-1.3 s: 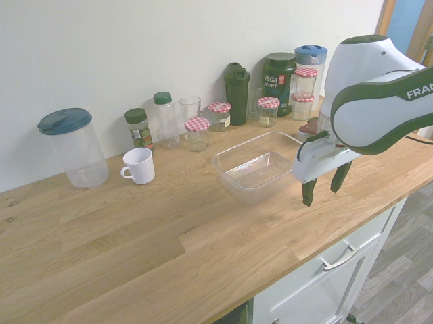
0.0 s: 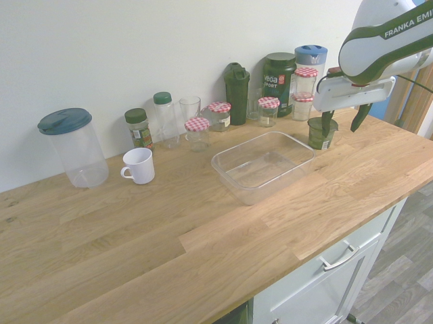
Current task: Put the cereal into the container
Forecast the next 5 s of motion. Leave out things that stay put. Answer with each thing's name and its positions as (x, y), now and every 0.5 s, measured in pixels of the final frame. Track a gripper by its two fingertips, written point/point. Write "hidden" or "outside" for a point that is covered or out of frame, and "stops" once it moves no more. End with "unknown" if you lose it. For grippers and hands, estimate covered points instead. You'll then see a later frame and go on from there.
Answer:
green cereal cup: (322, 133) (322, 133) (322, 133) (322, 132) (321, 131) (312, 117) (292, 114) (276, 130) (268, 146) (262, 146) (263, 150)
robot gripper: (325, 136)/(353, 131) (321, 140)/(348, 137) (317, 145)/(343, 142) (311, 142)/(336, 140) (308, 139)/(332, 137) (299, 125)/(323, 123) (278, 123)/(304, 118) (262, 140)/(290, 132) (256, 157)/(281, 149) (251, 157)/(275, 150) (251, 160)/(275, 154)

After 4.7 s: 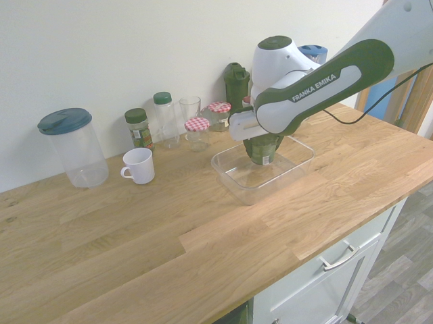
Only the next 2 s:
robot gripper: (250, 157)/(275, 151) (252, 163)/(276, 156) (252, 163)/(277, 156) (255, 164)/(280, 158) (257, 166)/(283, 160)

